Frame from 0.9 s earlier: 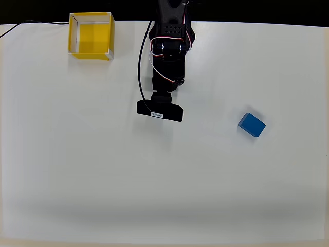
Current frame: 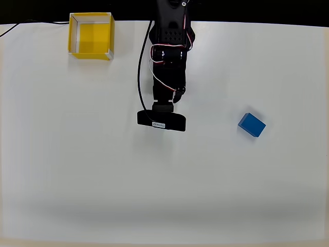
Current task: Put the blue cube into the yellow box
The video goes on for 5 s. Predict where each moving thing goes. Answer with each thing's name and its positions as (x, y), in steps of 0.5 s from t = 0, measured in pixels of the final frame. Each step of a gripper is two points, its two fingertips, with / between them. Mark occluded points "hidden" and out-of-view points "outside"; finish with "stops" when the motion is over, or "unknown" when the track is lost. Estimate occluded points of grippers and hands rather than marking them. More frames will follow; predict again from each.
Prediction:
blue cube: (252, 125) (252, 125) (252, 125) (252, 125) (252, 125) (252, 125) (240, 142) (191, 141) (99, 94) (49, 50) (71, 38)
gripper: (166, 103)/(170, 103) (194, 136)/(222, 130) (234, 147)/(258, 129) (251, 141)/(272, 124) (251, 139)/(272, 122) (249, 133)/(267, 119) (242, 141)/(252, 133) (187, 190)/(201, 186) (57, 134)/(70, 143) (46, 36)/(49, 51) (74, 21)/(74, 35)

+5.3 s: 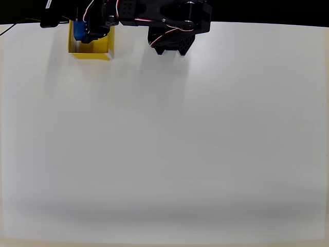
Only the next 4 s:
blue cube: (83, 30) (93, 35) (98, 37) stops
gripper: (82, 25)/(82, 38) (92, 31)/(92, 43) (95, 23)/(95, 43) (82, 13)/(84, 46) (79, 70)/(99, 98) (141, 118)/(166, 122) (160, 104)/(162, 104) (162, 91)/(163, 92) (162, 91)/(163, 92)

